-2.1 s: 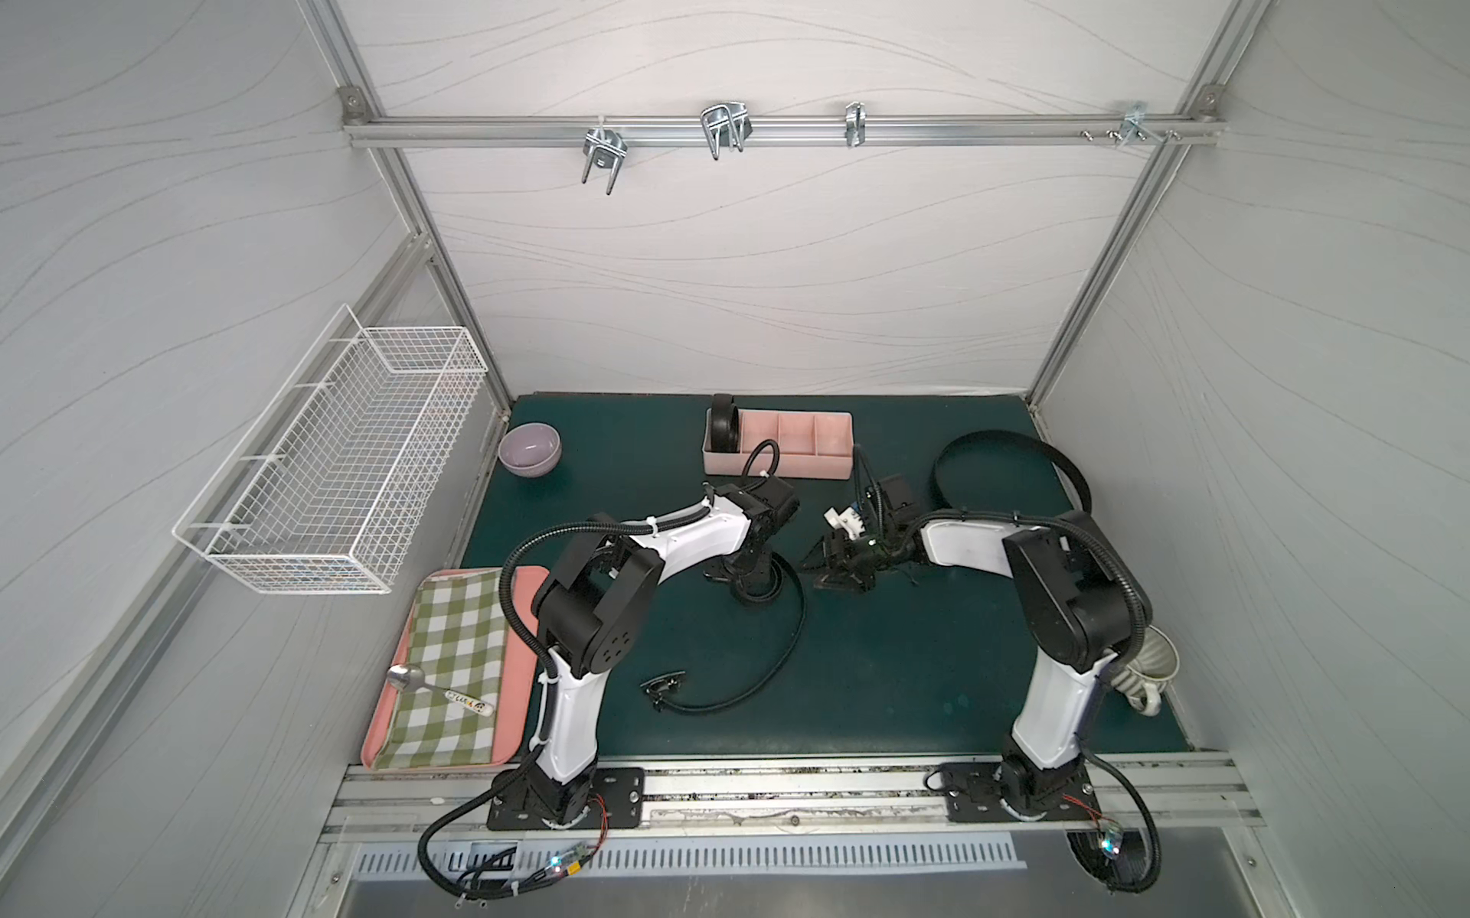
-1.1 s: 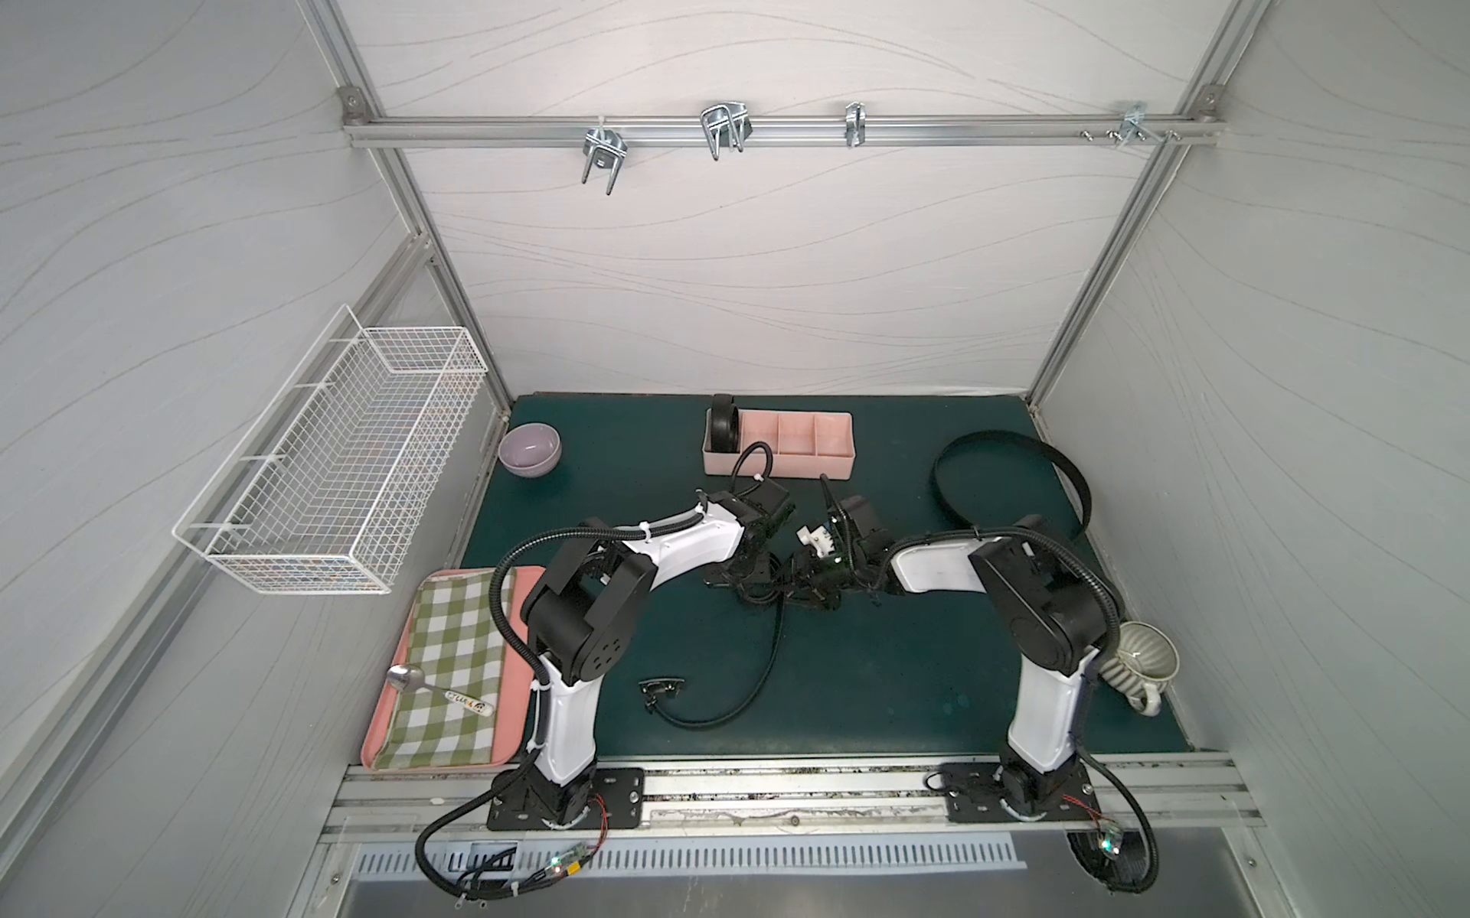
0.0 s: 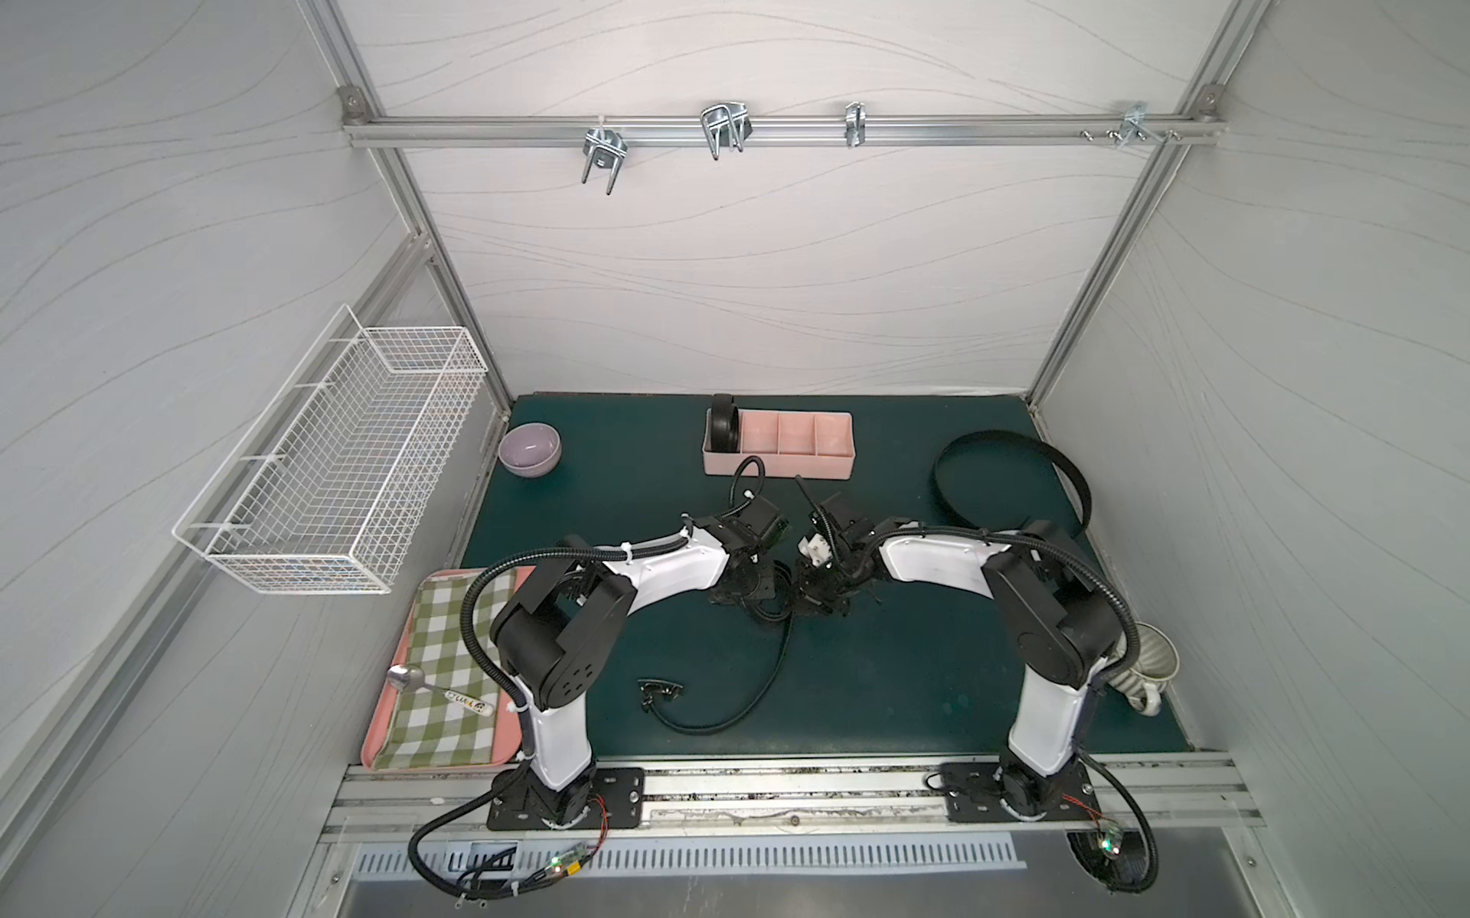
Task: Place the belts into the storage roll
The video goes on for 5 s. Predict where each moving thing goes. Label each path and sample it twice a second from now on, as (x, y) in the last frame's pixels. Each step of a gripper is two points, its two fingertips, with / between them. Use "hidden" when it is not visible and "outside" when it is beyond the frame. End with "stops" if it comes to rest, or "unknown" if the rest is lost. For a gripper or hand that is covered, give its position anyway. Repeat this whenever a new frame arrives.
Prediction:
black belt with dark buckle: (730, 649) (747, 642) (777, 627) (797, 614) (798, 602) (806, 600) (793, 607) stops
left gripper: (756, 604)/(767, 597) (773, 651)/(778, 636) (786, 697)/(790, 682) (790, 679)/(796, 669) (760, 633)/(769, 627) (770, 617)/(777, 609) (758, 626)/(761, 616) (748, 628)/(749, 616) (767, 582)/(769, 568) (772, 570)/(774, 556) (774, 583)/(776, 569)
right gripper: (790, 592)/(799, 606) (811, 590)/(820, 601) (825, 573)/(834, 582) (830, 578)/(840, 586) (833, 590)/(845, 597) (834, 596)/(845, 603) (829, 599)/(840, 606) stops

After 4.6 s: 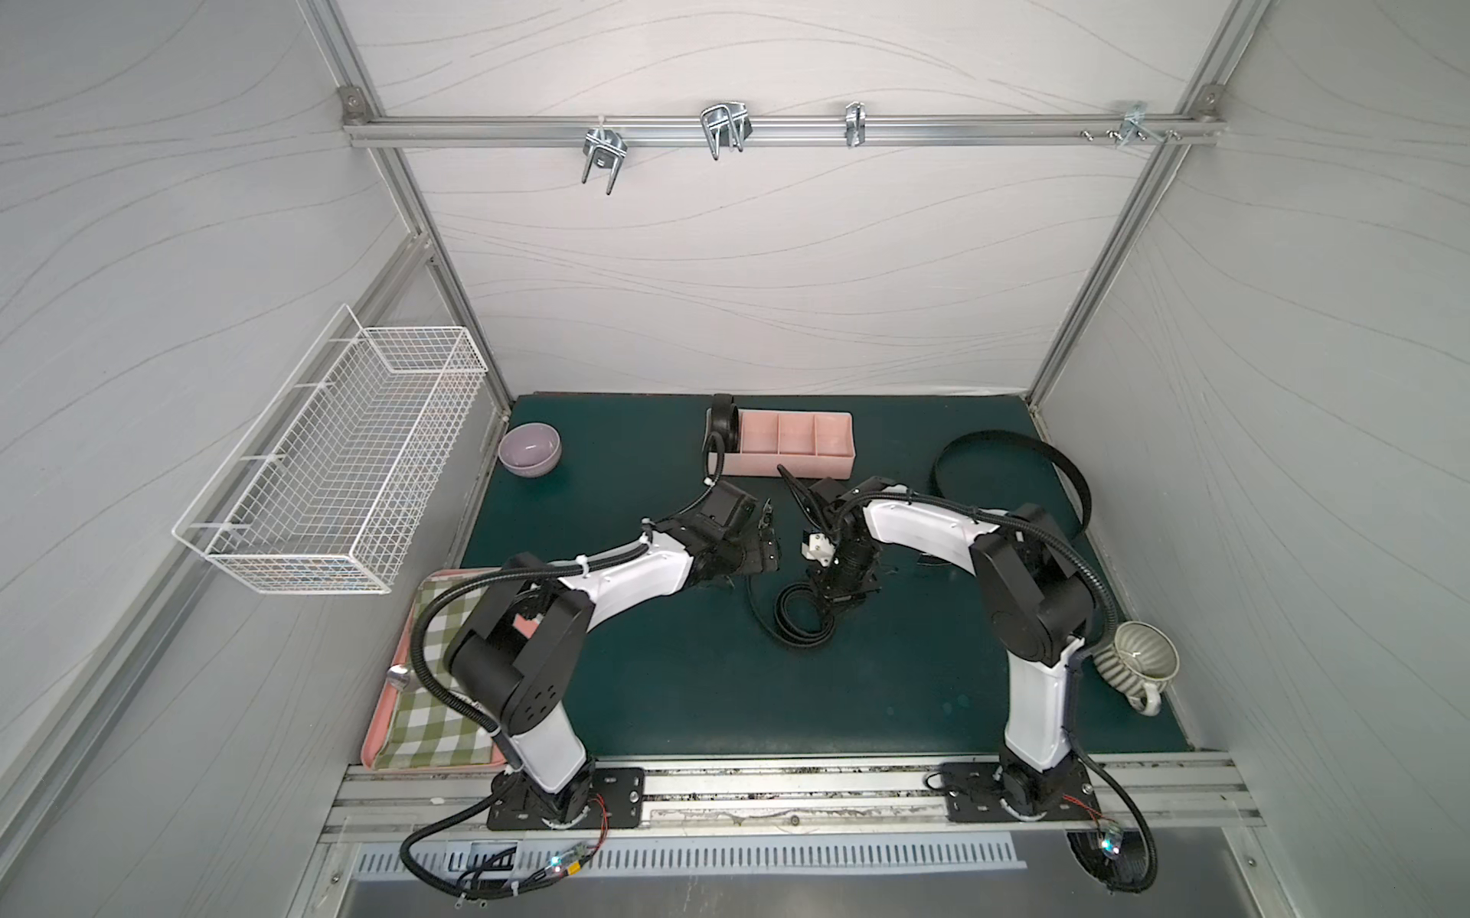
black belt with dark buckle: (792, 606) (794, 609) (795, 613) (798, 613) (800, 615) (802, 617) (805, 619) (806, 629) (800, 641) stops
left gripper: (772, 569)/(774, 555) (774, 586)/(776, 573) (776, 604)/(779, 590) (780, 603)/(786, 591) (776, 608)/(786, 599) (776, 617)/(788, 608) (781, 622)/(792, 612) (783, 639)/(796, 627) (775, 654)/(789, 642) (773, 652)/(786, 641) (764, 646)/(778, 635)
right gripper: (820, 604)/(831, 608) (820, 604)/(831, 608) (820, 604)/(831, 608) (820, 604)/(831, 608) (821, 604)/(832, 608) (822, 604)/(834, 608) (832, 601)/(844, 607) (840, 577)/(851, 588) (830, 559)/(839, 569) (831, 584)/(842, 591) (823, 604)/(834, 610)

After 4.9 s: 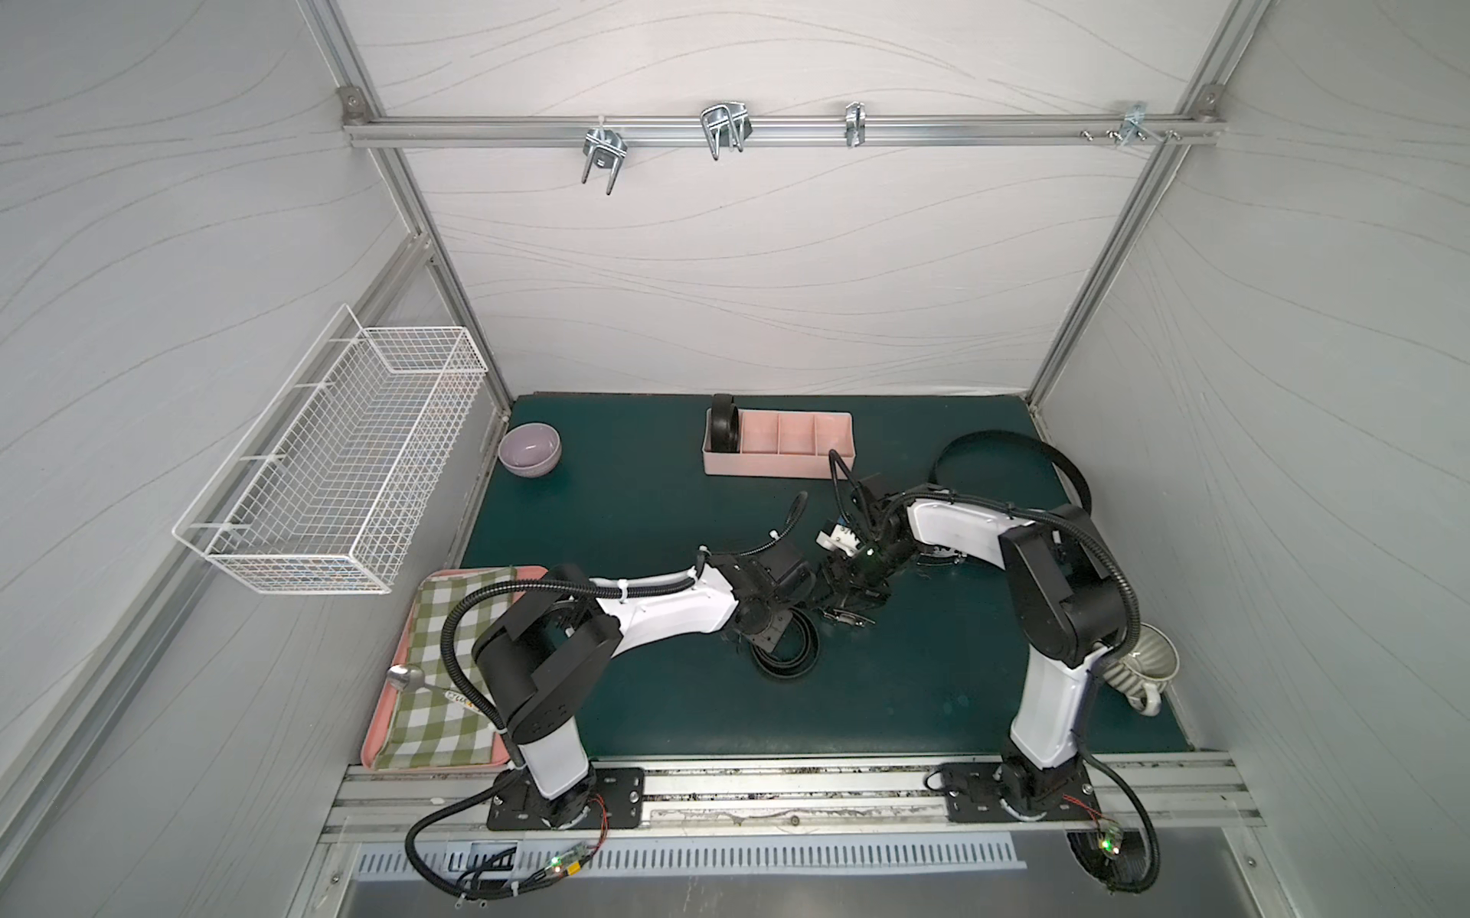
black belt with dark buckle: (795, 640) (788, 637) (781, 636) (778, 637) (781, 631) (799, 602) (826, 585) (840, 586) (844, 588) (845, 588) (826, 568)
left gripper: (765, 647)/(779, 636) (762, 643)/(776, 633) (759, 639)/(773, 630) (762, 632)/(775, 621) (755, 625)/(763, 606) (753, 625)/(753, 597) (787, 612)/(787, 583) (809, 602)/(809, 578) (817, 598)/(818, 582) (813, 597)/(815, 583) (802, 575)/(808, 562)
right gripper: (825, 604)/(836, 610) (816, 604)/(827, 610) (807, 605)/(819, 612) (799, 609)/(810, 616) (799, 606)/(810, 615) (823, 585)/(832, 599) (859, 573)/(864, 590) (872, 575)/(876, 593) stops

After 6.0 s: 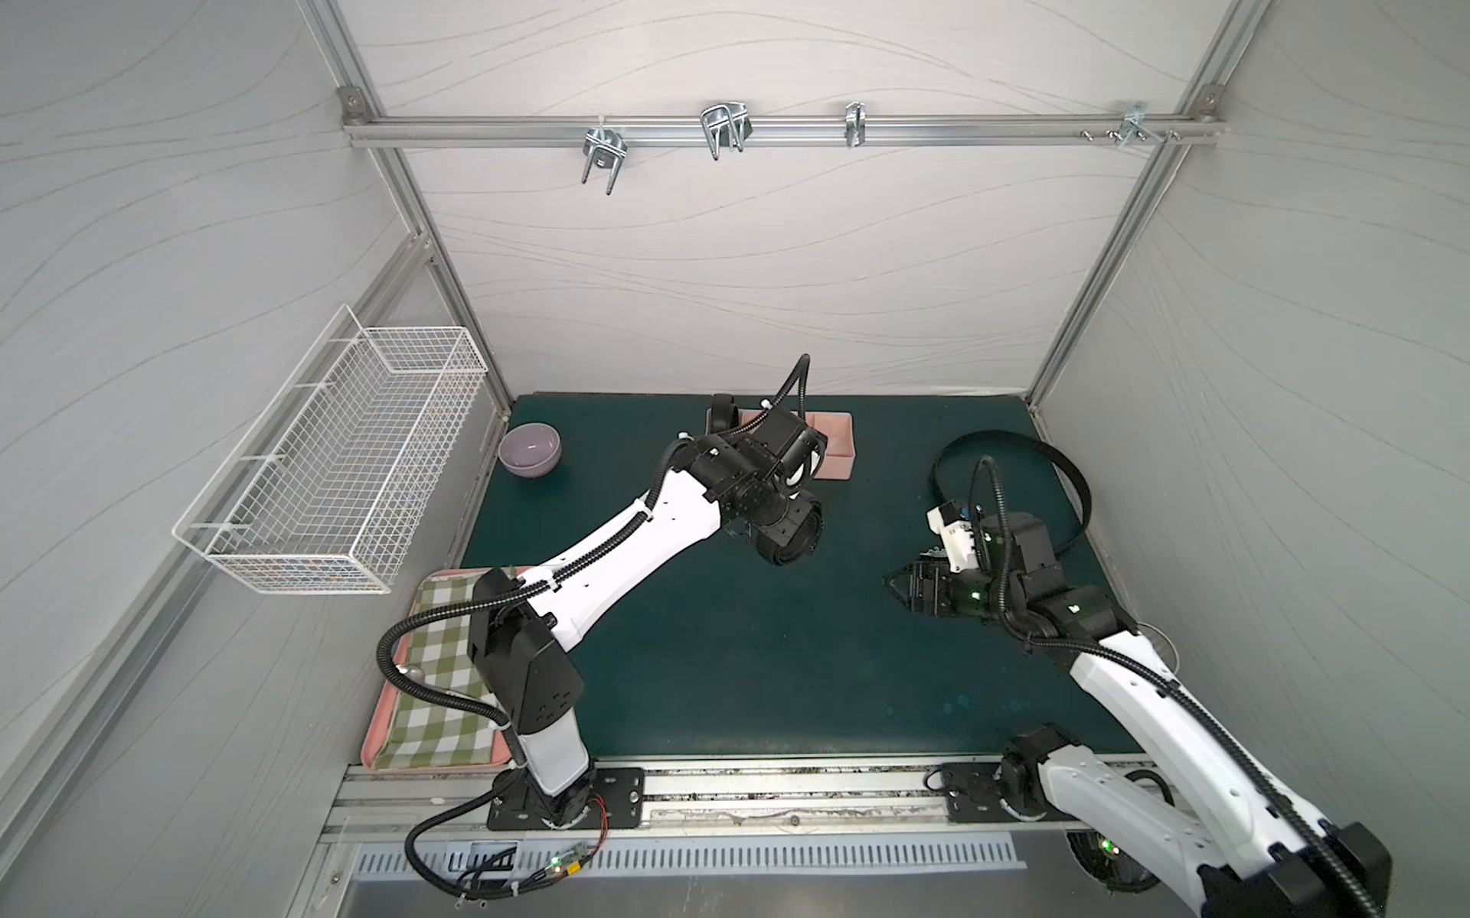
black belt with dark buckle: (788, 528) (768, 458) (756, 415) hidden hidden hidden hidden hidden hidden (760, 425) (760, 425)
left gripper: (779, 530)/(795, 519) (761, 467)/(777, 461) (750, 428)/(766, 426) (752, 430)/(768, 427) (755, 435)/(771, 433) (756, 439)/(772, 437) (756, 442)/(772, 439) (755, 444)/(773, 442) (758, 443)/(779, 440) (769, 446)/(788, 426) (744, 496)/(744, 470)
right gripper: (887, 576)/(893, 599) (882, 580)/(891, 603) (877, 584)/(887, 606) (874, 588)/(883, 609) (873, 591)/(882, 612) (873, 592)/(882, 613) (873, 592)/(882, 613) (873, 592)/(882, 613) (873, 592)/(882, 613) (881, 576)/(890, 596) (910, 496)/(916, 512)

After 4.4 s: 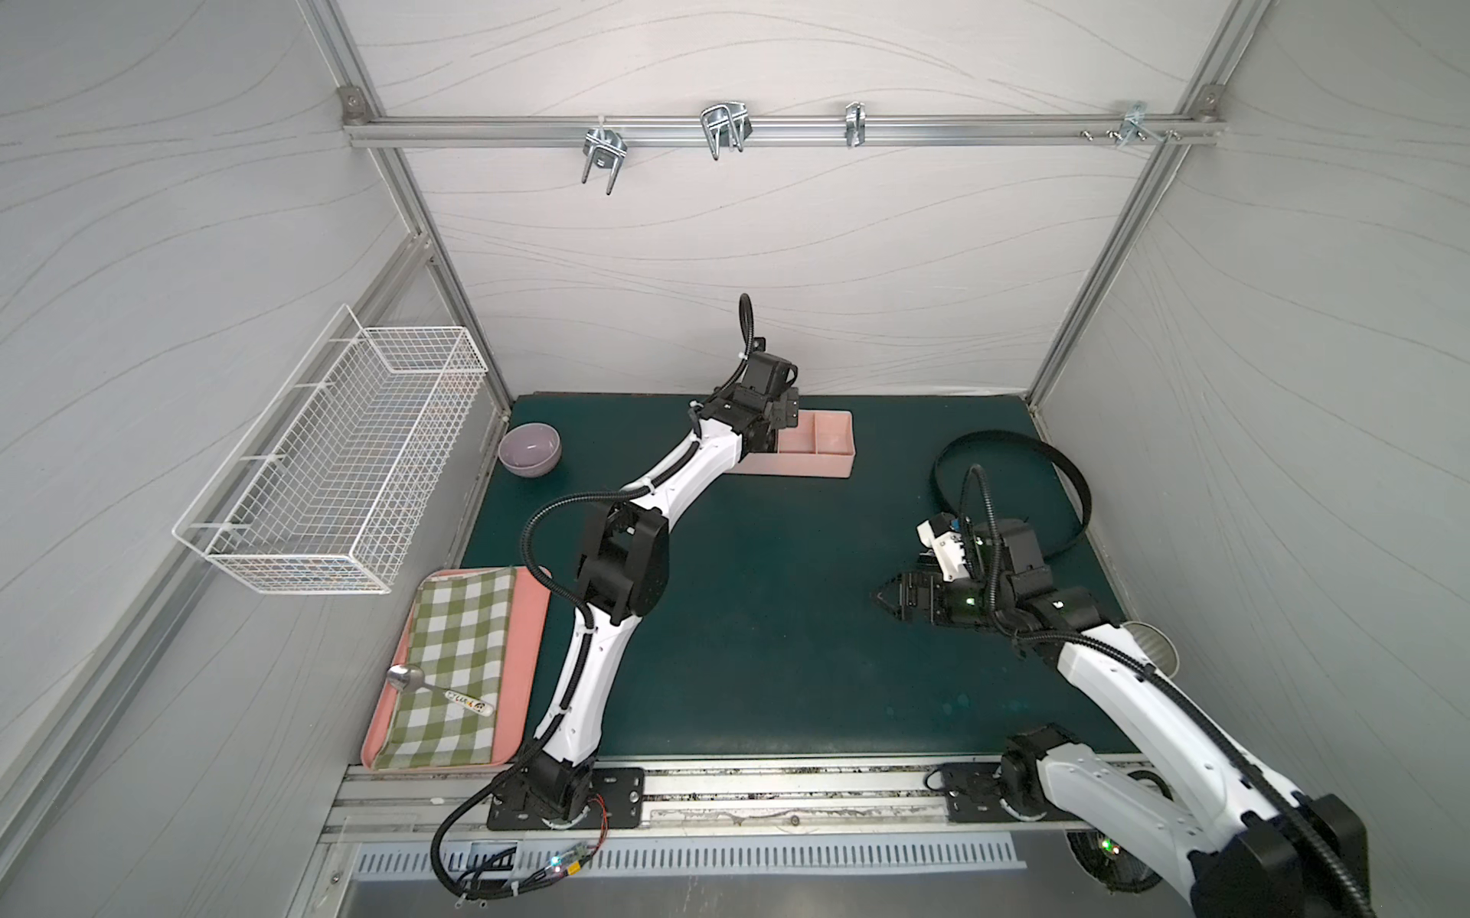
black belt with silver buckle: (1008, 496) (1008, 496) (997, 500) (982, 504) (854, 588) (817, 621) (815, 624) (815, 624) (809, 620) (793, 610) (776, 599)
left gripper: (774, 436)/(797, 418) (749, 486)/(753, 462) (741, 602)/(743, 577) (717, 628)/(723, 597) (681, 622)/(684, 592) (702, 644)/(706, 614) (739, 682)/(747, 658) (775, 722)/(788, 706) (798, 725)/(814, 715) (801, 674)/(816, 665) (804, 622)/(818, 615)
right gripper: (875, 592)/(884, 613) (904, 512)/(911, 529) (926, 488)/(937, 503) (897, 502)/(908, 514) (774, 661)/(787, 674) (834, 570)/(841, 591) (865, 526)/(870, 547) (876, 511)/(882, 531) (881, 514)/(888, 532) (878, 544)/(886, 560) (875, 574)/(884, 588)

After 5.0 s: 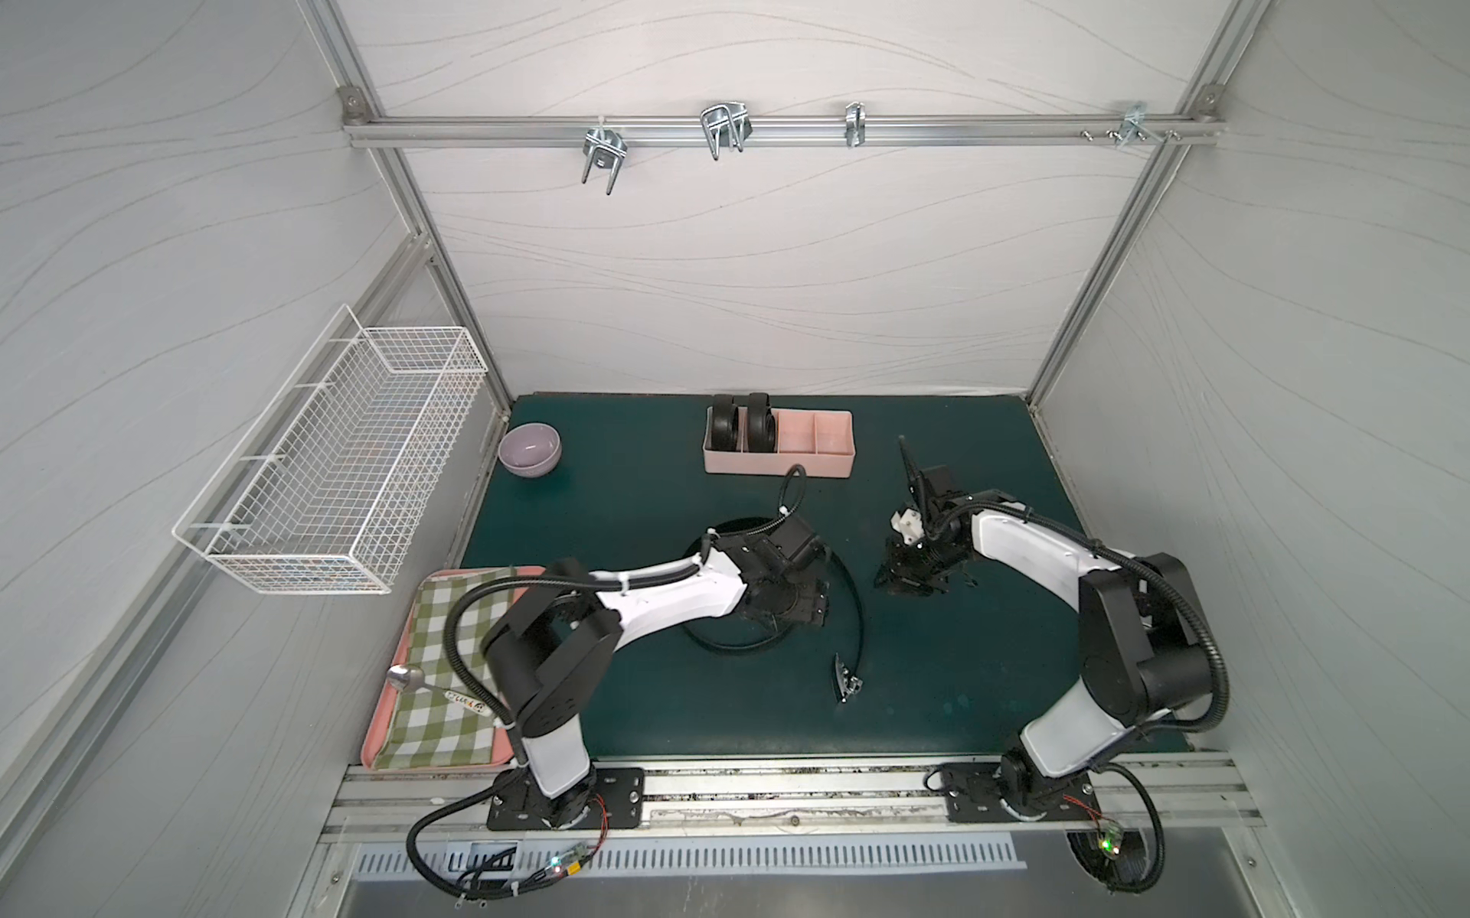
black belt with silver buckle: (776, 599) (776, 599) (782, 597) (791, 594) (792, 594) (808, 597) (811, 599) stops
left gripper: (804, 622)/(818, 615) (785, 620)/(806, 607) (756, 627)/(780, 625) (772, 618)/(792, 616) (786, 608)/(802, 606) (767, 599)/(788, 592) (756, 597)/(772, 585) (756, 597)/(772, 585) (758, 597)/(774, 585) (764, 601)/(780, 589) (770, 604)/(786, 593)
right gripper: (875, 574)/(884, 588) (861, 577)/(872, 589) (859, 591)/(872, 600) (873, 589)/(884, 598) (873, 588)/(884, 597) (884, 576)/(896, 585) (893, 583)/(905, 594) (822, 576)/(829, 592) (808, 578)/(820, 590) (816, 582)/(828, 594) (824, 586)/(835, 597)

